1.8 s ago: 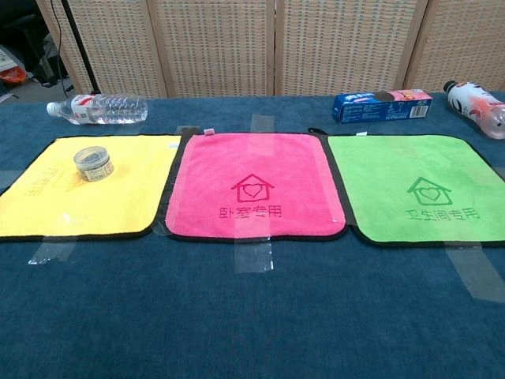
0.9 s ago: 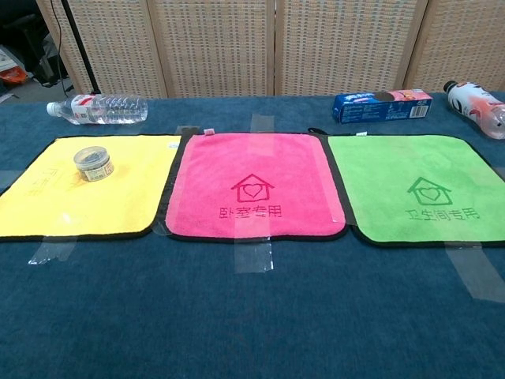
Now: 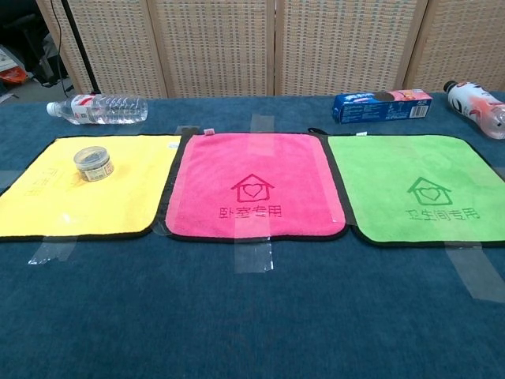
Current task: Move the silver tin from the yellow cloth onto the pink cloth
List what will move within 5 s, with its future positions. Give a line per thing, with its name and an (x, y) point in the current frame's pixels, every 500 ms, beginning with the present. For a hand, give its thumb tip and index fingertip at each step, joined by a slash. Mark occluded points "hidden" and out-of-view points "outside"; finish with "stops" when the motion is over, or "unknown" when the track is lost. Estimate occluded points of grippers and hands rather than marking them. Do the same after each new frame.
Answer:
small round silver tin: (94, 163) (94, 163) (94, 163) (94, 163) (94, 163) (94, 163) (94, 163) (94, 163) (95, 163) (105, 163) (119, 163)
five-fingered robot hand: outside outside (6, 125)/(22, 107) (23, 121)/(36, 102) (41, 129)/(49, 110) (63, 137)/(68, 118) (69, 142)/(73, 124) (71, 146)/(75, 129) (81, 149)/(85, 132) (94, 151)/(98, 134) (109, 152)/(112, 135)

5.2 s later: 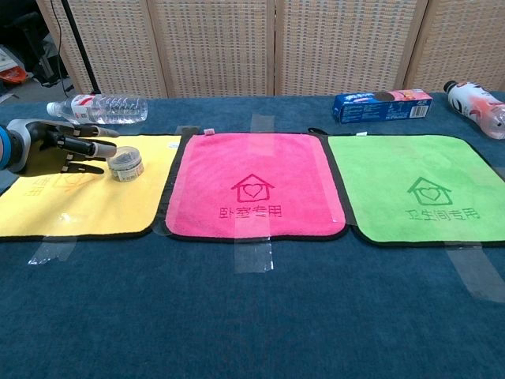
small round silver tin: (125, 163) (138, 167) (157, 169) (172, 171) (184, 171) (193, 171) (200, 171) (202, 171) (214, 171) (228, 173) (229, 173)
five-fingered robot hand: (115, 152)/(118, 134) (129, 157)/(133, 139) (147, 157)/(151, 138) (163, 158)/(167, 138) (176, 159)/(179, 139) (186, 159)/(189, 139) (194, 160)/(196, 139) (198, 161)/(199, 140) (211, 160)/(211, 138) (224, 161)/(223, 138) (190, 148)/(195, 116)

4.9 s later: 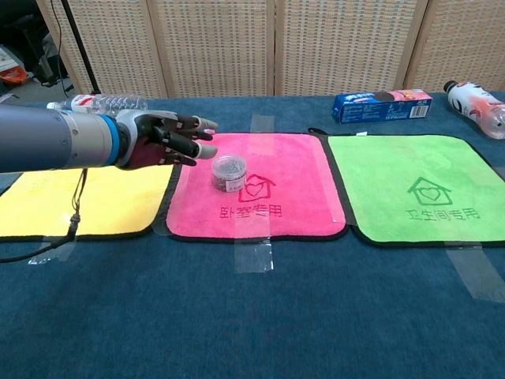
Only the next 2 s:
five-fingered robot hand: (217, 152)/(218, 126) (84, 134)/(106, 77) outside outside outside

